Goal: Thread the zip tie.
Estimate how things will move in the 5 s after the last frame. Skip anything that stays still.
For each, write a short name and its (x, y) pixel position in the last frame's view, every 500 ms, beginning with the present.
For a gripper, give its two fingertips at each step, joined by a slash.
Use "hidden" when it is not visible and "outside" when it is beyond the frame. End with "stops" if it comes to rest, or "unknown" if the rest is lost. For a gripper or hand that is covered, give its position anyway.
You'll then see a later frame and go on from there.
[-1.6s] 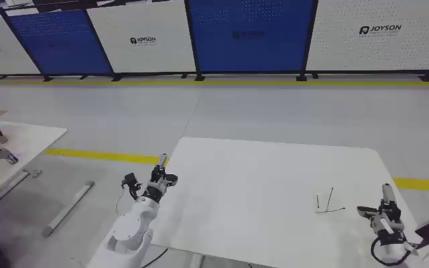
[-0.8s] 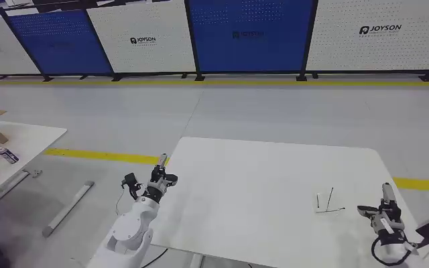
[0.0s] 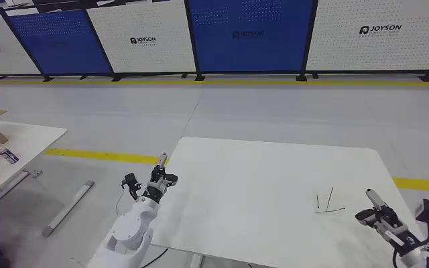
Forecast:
robot's right gripper: (369, 190)/(360, 211) (354, 186)/(353, 207) (340, 189)/(346, 211) (330, 194)/(337, 211) (322, 193)/(341, 214) (337, 190)/(358, 212) (329, 190)/(353, 214) (329, 190)/(353, 213) (329, 195)/(353, 213) (333, 195)/(358, 214) (340, 205)/(346, 210)

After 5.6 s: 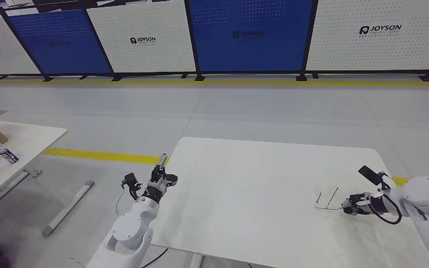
black zip tie: (330, 208) (338, 207) (344, 206) (338, 194) (329, 186) (317, 180) (303, 180) (298, 183) (291, 179) (280, 173) (268, 170)
robot's right gripper: (342, 206)/(342, 206) (349, 203)/(349, 203) (359, 204)/(359, 204) (357, 193)/(357, 193) (338, 183)/(338, 183) (334, 179)/(335, 179) (308, 178)/(308, 178) (309, 178)/(309, 178) (301, 168)/(301, 168) (291, 167)/(291, 167) (282, 161)/(282, 160)

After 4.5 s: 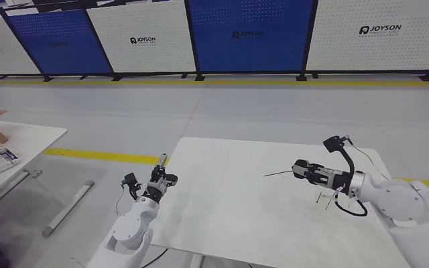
black zip tie: (280, 173) (268, 170) (261, 168) (259, 168) (254, 168) (251, 170) (249, 173) (246, 174) (242, 173) stops
robot's left gripper: (172, 175)/(164, 153) (172, 175)/(164, 153) (172, 175)/(164, 153) (174, 175)/(167, 150) (196, 182)/(191, 152) (201, 185)/(195, 155) (216, 185)/(207, 152) (219, 184)/(209, 151) (230, 192)/(222, 158) (236, 189)/(223, 153) (238, 188)/(224, 152)
robot's right gripper: (291, 167)/(291, 167) (282, 161)/(282, 160) (270, 163)/(270, 163) (268, 161)/(268, 160) (262, 167)/(262, 167) (260, 166)/(261, 166) (255, 172)/(255, 171) (256, 169)/(256, 169) (244, 171)/(244, 170) stops

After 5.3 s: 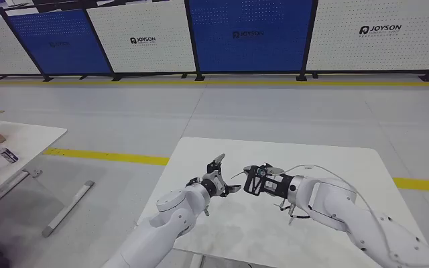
robot's left gripper: (238, 187)/(222, 152) (241, 187)/(227, 155) (242, 181)/(234, 164) (240, 175)/(240, 174) (240, 176)/(240, 175) (233, 169)/(233, 168) (231, 166)/(231, 166) (229, 164)/(229, 164) (232, 166)/(232, 166) (231, 168)/(231, 167) (228, 167)/(228, 166)
robot's right gripper: (244, 171)/(244, 170) (244, 171)/(244, 170) (244, 171)/(244, 170) (244, 171)/(244, 170) (243, 175)/(248, 163) (251, 180)/(277, 148) (255, 176)/(278, 154) (262, 172)/(282, 158) (259, 177)/(270, 178) (258, 178)/(267, 181) (246, 182)/(256, 188)

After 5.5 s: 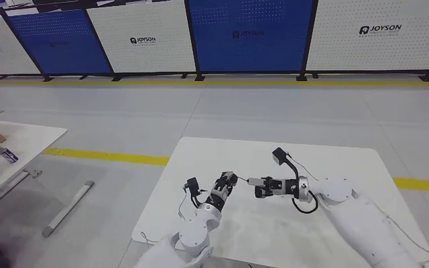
black zip tie: (236, 176) (238, 178) (237, 179) (237, 181) (238, 183) (239, 185) stops
robot's left gripper: (231, 171)/(231, 170) (234, 173)/(234, 173) (235, 174)/(235, 174) (236, 175)/(236, 174) (235, 189)/(232, 164) (233, 196)/(236, 174) (236, 201)/(238, 178) (237, 197)/(233, 174) (237, 193)/(233, 171) (243, 187)/(242, 179) (243, 187)/(242, 180)
robot's right gripper: (248, 180)/(254, 190) (248, 178)/(254, 188) (244, 184)/(246, 187) (245, 186)/(245, 186) (245, 186)/(246, 186) (248, 192)/(248, 192) stops

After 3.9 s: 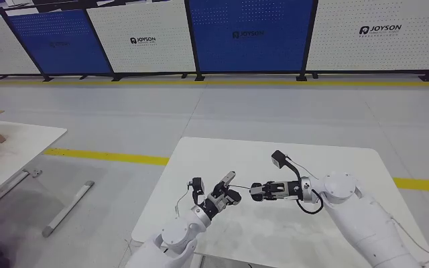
black zip tie: (240, 186) (240, 186) (240, 186) (240, 186) (240, 186) (238, 184) (236, 185) (237, 186) (236, 189) (235, 191) (229, 176)
robot's left gripper: (237, 193)/(233, 170) (243, 188)/(241, 177) (243, 188)/(242, 180) (243, 186)/(243, 182) (243, 183)/(243, 183) (242, 184)/(242, 184) (237, 182)/(237, 182) (238, 184)/(238, 184) (237, 189)/(237, 189) (237, 189)/(237, 189) (231, 174)/(231, 174)
robot's right gripper: (249, 192)/(249, 192) (249, 192)/(249, 192) (249, 192)/(249, 192) (249, 192)/(249, 192) (249, 192)/(249, 192) (254, 185)/(257, 192) (268, 181)/(269, 192) stops

